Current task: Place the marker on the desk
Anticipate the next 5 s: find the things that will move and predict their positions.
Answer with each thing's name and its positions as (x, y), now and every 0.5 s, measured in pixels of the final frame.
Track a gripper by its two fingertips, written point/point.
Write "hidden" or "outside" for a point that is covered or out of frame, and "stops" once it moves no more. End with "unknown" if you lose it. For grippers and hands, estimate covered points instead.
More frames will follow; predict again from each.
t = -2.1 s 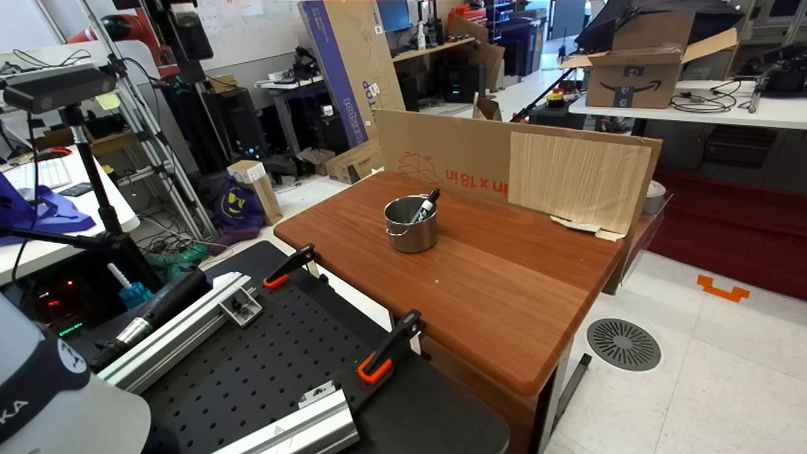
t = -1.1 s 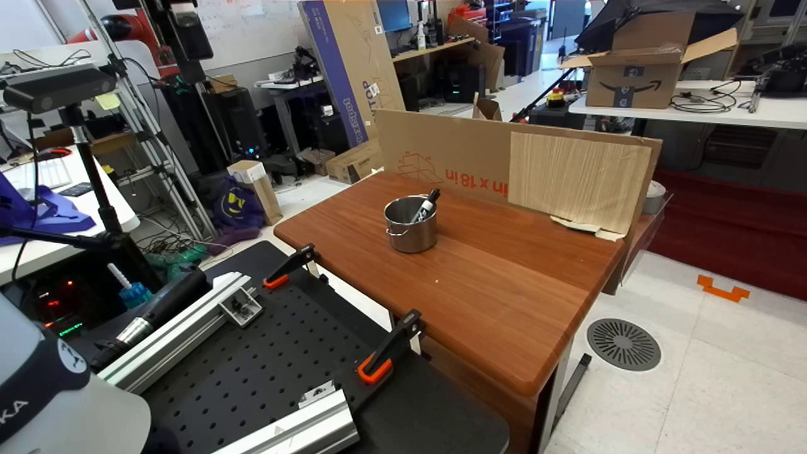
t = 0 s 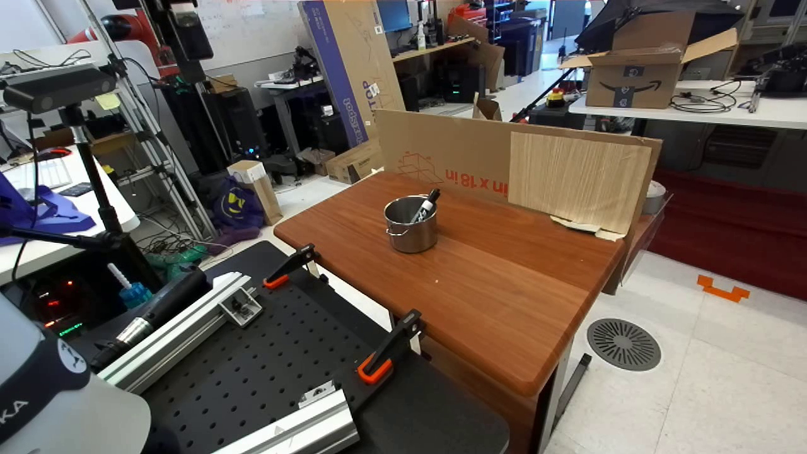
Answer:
gripper: (202, 57)/(198, 80) (202, 57)/(198, 80) (202, 57)/(198, 80) (246, 62)/(232, 79) (314, 87)/(289, 91) (381, 110)/(347, 106) (415, 135)/(380, 128) (439, 163)/(405, 152) (445, 188)/(412, 175) (450, 198)/(418, 184) (446, 202)/(426, 193)

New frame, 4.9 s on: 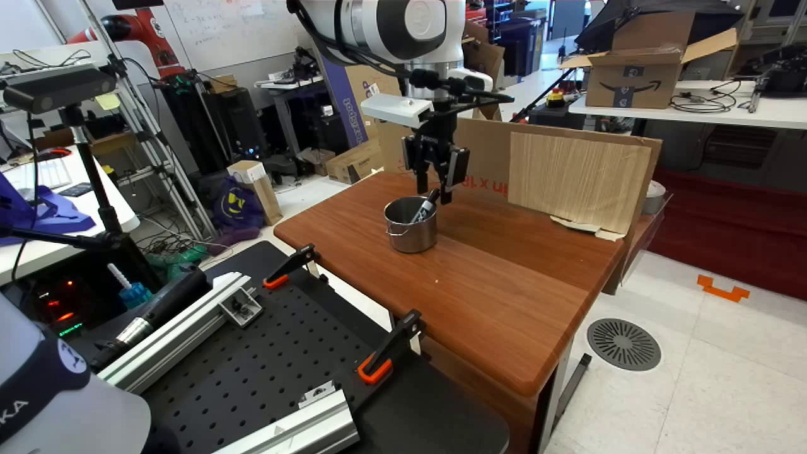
black and white marker: (422, 212) (422, 209) (421, 203) (415, 192) (388, 181) (365, 175) (361, 189) (369, 195) (376, 201) stops
gripper: (447, 202)/(424, 193) (440, 199)/(434, 196) (441, 196)/(435, 194) (445, 166)/(439, 164) (425, 137)/(419, 134) (384, 158)/(378, 156) (381, 173)/(376, 171) (389, 180)/(384, 179) (402, 195)/(397, 194) (406, 195)/(399, 193) (415, 195)/(395, 190)

